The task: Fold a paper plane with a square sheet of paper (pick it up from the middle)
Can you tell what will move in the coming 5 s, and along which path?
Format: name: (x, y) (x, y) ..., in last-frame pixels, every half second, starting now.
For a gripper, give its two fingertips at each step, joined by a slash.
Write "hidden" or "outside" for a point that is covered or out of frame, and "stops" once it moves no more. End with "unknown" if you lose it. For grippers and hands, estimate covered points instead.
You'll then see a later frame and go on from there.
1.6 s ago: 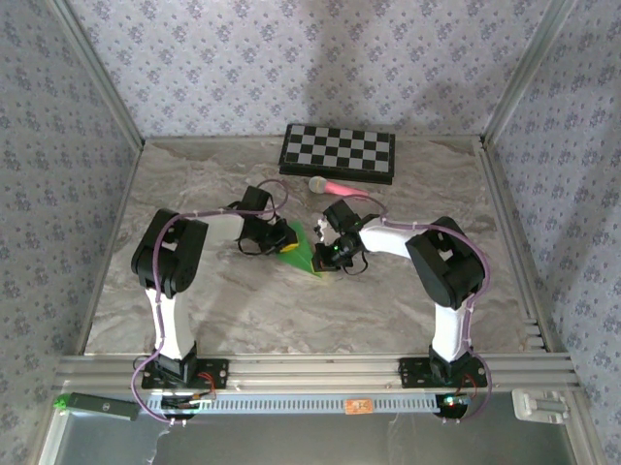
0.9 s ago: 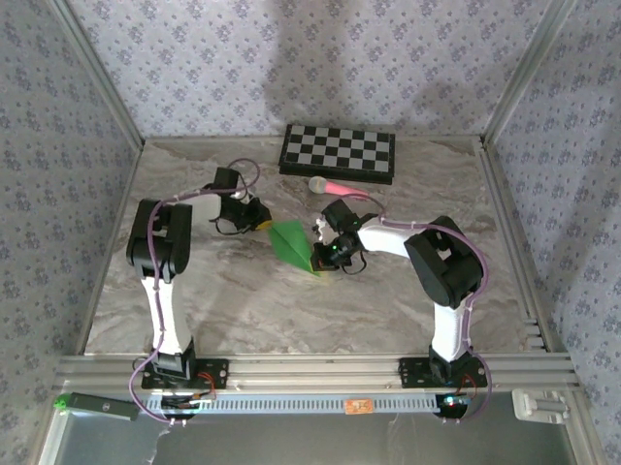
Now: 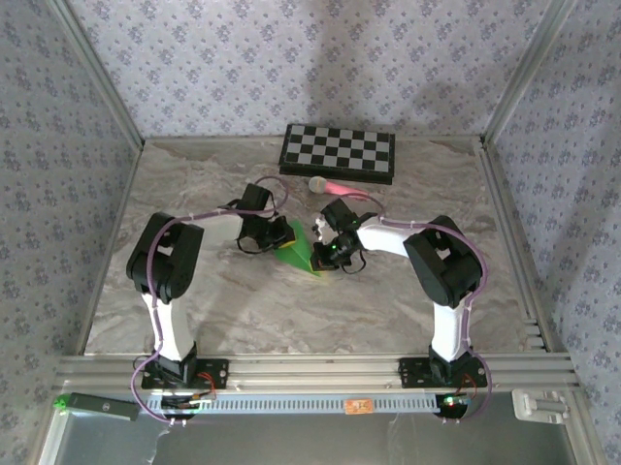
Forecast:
robot's left gripper: (293, 242)/(294, 241) (292, 242)/(293, 242) (292, 242)/(292, 242) (292, 242)/(292, 242) (292, 243)/(293, 243) (291, 241)/(293, 239) (266, 213)/(278, 201) (249, 244)/(266, 223) (250, 240)/(268, 219) stops
robot's right gripper: (315, 271)/(315, 271) (305, 256)/(307, 256) (302, 254)/(302, 254) (301, 255)/(301, 255) (315, 272)/(315, 272) (324, 280)/(326, 280) (318, 243)/(326, 245) (299, 231)/(306, 232) (297, 239)/(302, 239) (297, 238)/(303, 238) (293, 238)/(294, 238)

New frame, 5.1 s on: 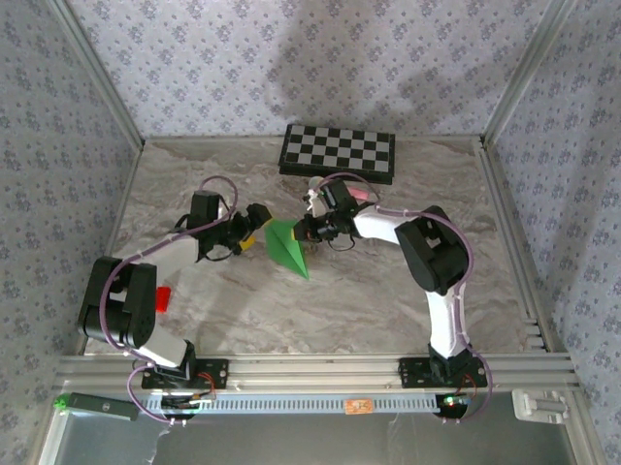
green folded paper: (286, 245) (284, 228) (283, 215) (284, 211) (281, 209) (271, 207) (260, 204) (254, 202) hidden hidden (267, 237)
robot's left gripper: (255, 238)/(271, 218) (277, 227)/(288, 212) (284, 219)/(290, 210) (289, 216)/(293, 211) (289, 213)/(291, 211) (288, 213)/(289, 212) (279, 210)/(281, 210) (262, 219)/(262, 219) (267, 229)/(267, 229) (268, 234)/(273, 238) (288, 243)/(298, 247)
robot's right gripper: (293, 236)/(294, 236) (292, 212)/(293, 212) (291, 205)/(292, 206) (293, 202)/(293, 203) (294, 202)/(295, 204) (306, 200)/(311, 205) (347, 194)/(364, 198) (373, 202)/(393, 207) (380, 207)/(399, 212) stops

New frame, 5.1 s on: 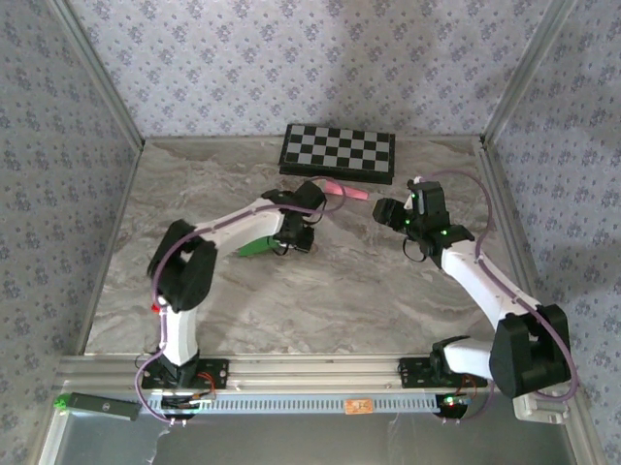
green folded paper: (267, 237) (273, 232) (287, 235) (301, 238) (309, 240) stops
robot's left gripper: (292, 244)/(302, 247) (257, 237)/(266, 234) (260, 241)/(265, 239) (295, 250)/(298, 248) (298, 251)/(299, 250) (298, 247)/(301, 245) (297, 256)/(297, 256) stops
robot's right gripper: (379, 208)/(398, 215) (370, 210)/(388, 218) (365, 213)/(383, 221) (340, 227)/(353, 233) (311, 245)/(315, 246) (310, 248)/(313, 249) (311, 245)/(317, 247) (320, 247)/(329, 253) (320, 247)/(328, 253) (314, 241)/(320, 247) (316, 242)/(319, 244)

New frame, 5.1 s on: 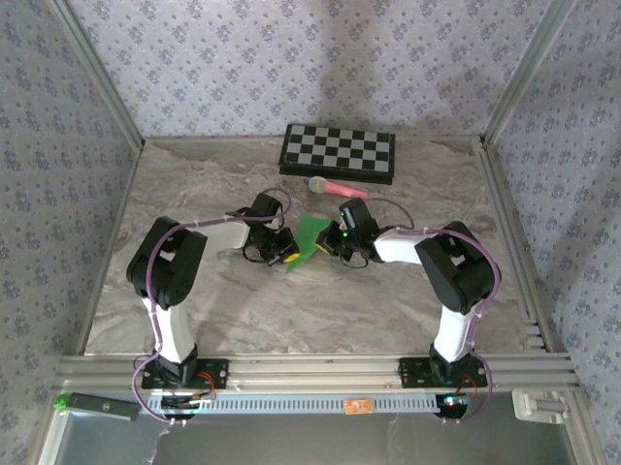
green folded paper: (310, 240) (318, 238) (330, 236) (334, 237) (335, 238) (336, 241) (336, 249) (338, 252) (339, 250) (339, 247) (336, 244)
robot's left gripper: (296, 256)/(297, 255) (285, 241)/(301, 236) (311, 246)/(326, 258) (322, 247)/(332, 259) (322, 254)/(327, 261) (323, 256)/(325, 260) (324, 259)/(325, 261) stops
robot's right gripper: (318, 242)/(319, 243) (329, 236)/(329, 236) (340, 238)/(340, 238) (340, 238)/(340, 238) (341, 239)/(342, 240) (339, 237)/(344, 244) (341, 239)/(353, 254) (344, 237)/(357, 252) (350, 231)/(364, 246) (359, 233)/(376, 246) (353, 241)/(370, 251)

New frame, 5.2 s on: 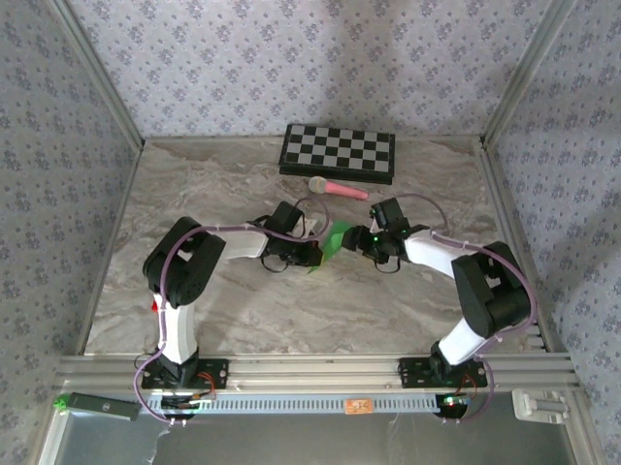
robot's right gripper: (345, 243)/(363, 252) (332, 242)/(349, 248) (331, 243)/(347, 248) (329, 244)/(347, 249) (328, 244)/(347, 249) (328, 243)/(348, 248) (326, 232)/(334, 235) (315, 238)/(319, 240) (313, 239)/(317, 241) (315, 237)/(319, 239) (316, 242)/(319, 244)

